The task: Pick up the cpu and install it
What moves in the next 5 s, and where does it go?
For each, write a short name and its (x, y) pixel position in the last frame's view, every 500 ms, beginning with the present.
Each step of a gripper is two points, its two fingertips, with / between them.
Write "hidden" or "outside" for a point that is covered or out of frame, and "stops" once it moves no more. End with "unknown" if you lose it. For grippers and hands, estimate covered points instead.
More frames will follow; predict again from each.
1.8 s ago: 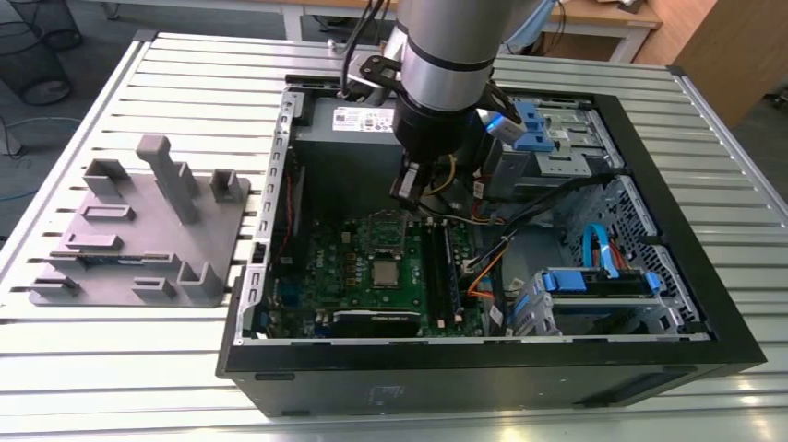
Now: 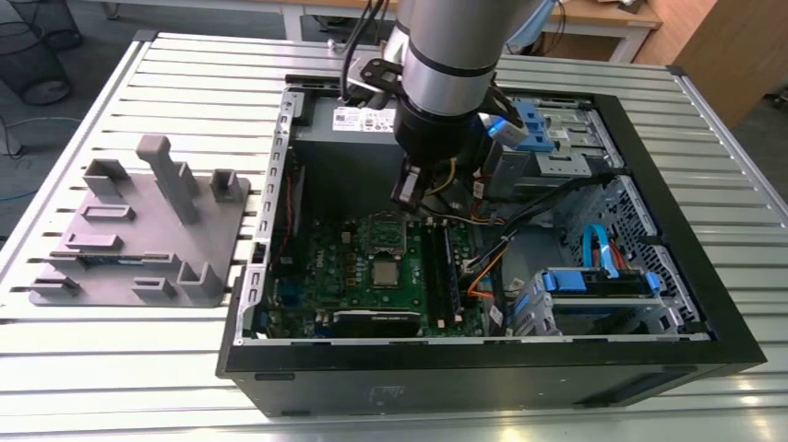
metal CPU socket load plate: (385, 233) (385, 234) (385, 236) (384, 238) (385, 251) (385, 274) stops
gripper: (413, 213)/(412, 213) (413, 217)/(413, 217) (413, 222)/(413, 223) (414, 228)/(414, 229) (414, 234)/(414, 235) (415, 241)/(415, 241) (415, 244)/(415, 244) (415, 244)/(415, 244) (415, 239)/(415, 240) (414, 236)/(414, 236) (414, 233)/(414, 233)

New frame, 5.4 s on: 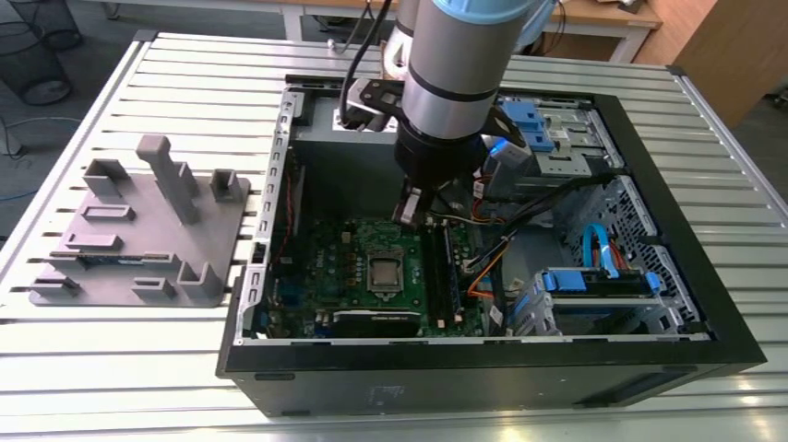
gripper: (414, 231)/(414, 231) (414, 230)/(414, 230) (414, 230)/(414, 230) (414, 230)/(414, 230) (411, 231)/(411, 231) (408, 234)/(408, 235) (406, 241)/(406, 241) (403, 247)/(403, 248) (398, 252)/(398, 253) stops

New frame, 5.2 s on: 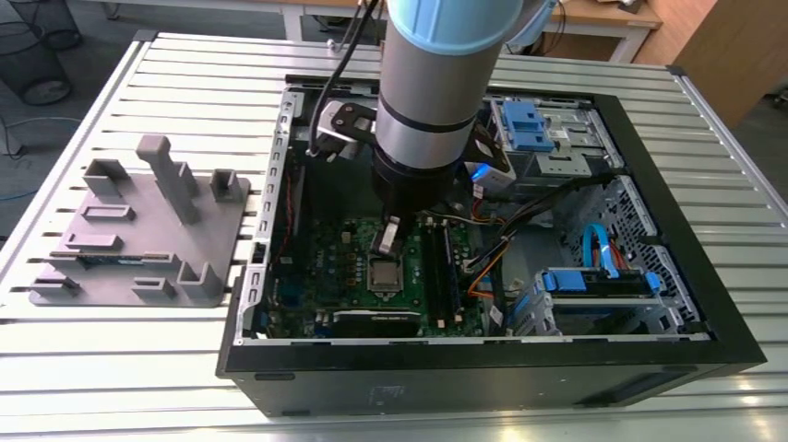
gripper: (398, 254)/(398, 255) (398, 253)/(398, 254) (398, 250)/(398, 250) (399, 245)/(399, 245) (400, 240)/(400, 240) (400, 237)/(400, 238) (399, 232)/(399, 233) (401, 229)/(401, 229) (407, 226)/(406, 227) (412, 224)/(412, 225) (416, 221)/(416, 221)

